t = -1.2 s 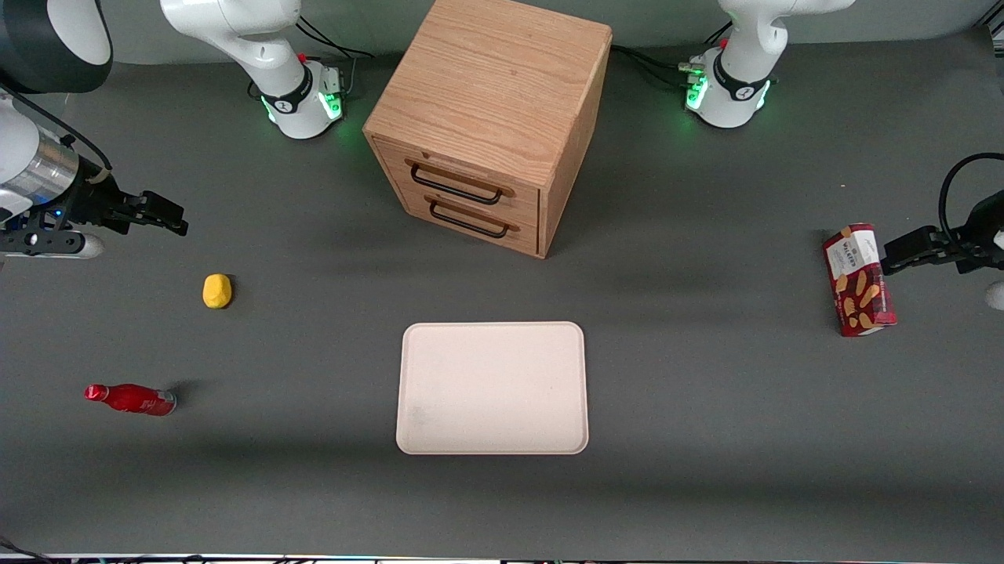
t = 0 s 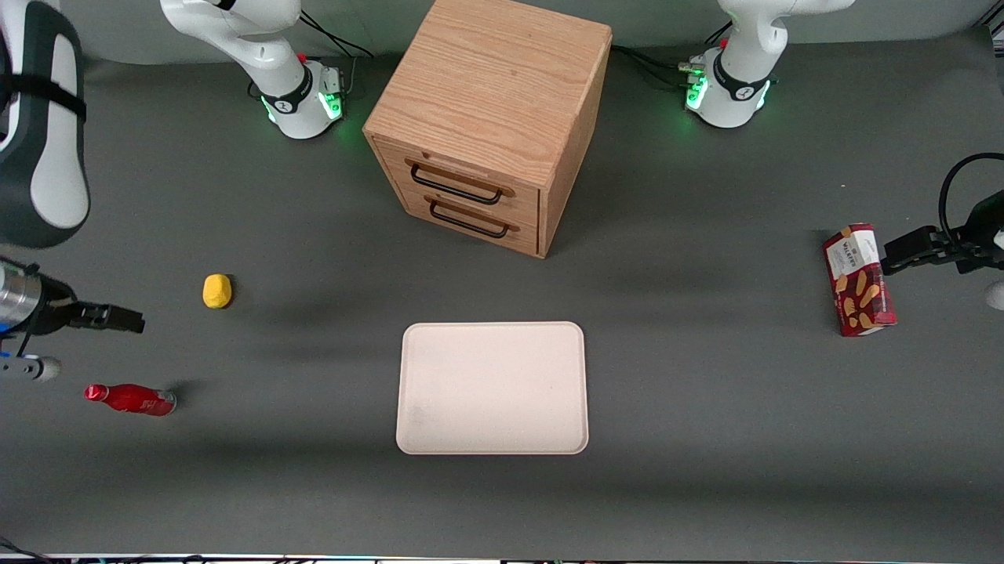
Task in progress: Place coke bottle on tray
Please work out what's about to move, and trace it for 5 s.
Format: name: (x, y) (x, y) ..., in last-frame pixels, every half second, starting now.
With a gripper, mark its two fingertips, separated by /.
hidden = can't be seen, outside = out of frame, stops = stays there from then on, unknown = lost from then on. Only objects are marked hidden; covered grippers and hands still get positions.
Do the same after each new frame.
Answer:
red coke bottle: (135, 399) (135, 399) (135, 399) (135, 399) (135, 399) (135, 399) (135, 399) (132, 401) (132, 387) (142, 368) (200, 356)
gripper: (84, 324)/(140, 329) (63, 377)/(120, 373) (53, 404)/(104, 394) (70, 412)/(119, 403) (74, 409)/(122, 398) (83, 405)/(125, 395) (100, 403)/(116, 399) (98, 404)/(114, 400) (86, 398)/(103, 393) (90, 375)/(107, 371) (155, 356)/(174, 352)

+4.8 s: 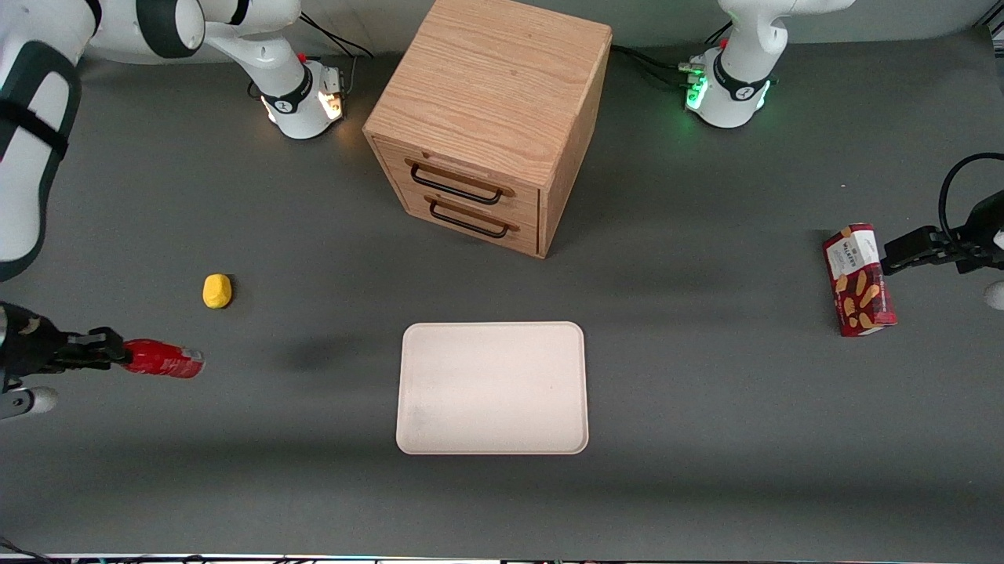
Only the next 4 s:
red coke bottle: (157, 357) (258, 354) (345, 384) (396, 397) (410, 398) stops
gripper: (114, 362)/(133, 357) (220, 356)/(240, 353) (317, 386)/(335, 383) (372, 401)/(388, 398) (386, 398)/(402, 396) (394, 395)/(410, 394) (382, 397)/(420, 395) (376, 400)/(424, 398) (290, 367)/(343, 370)

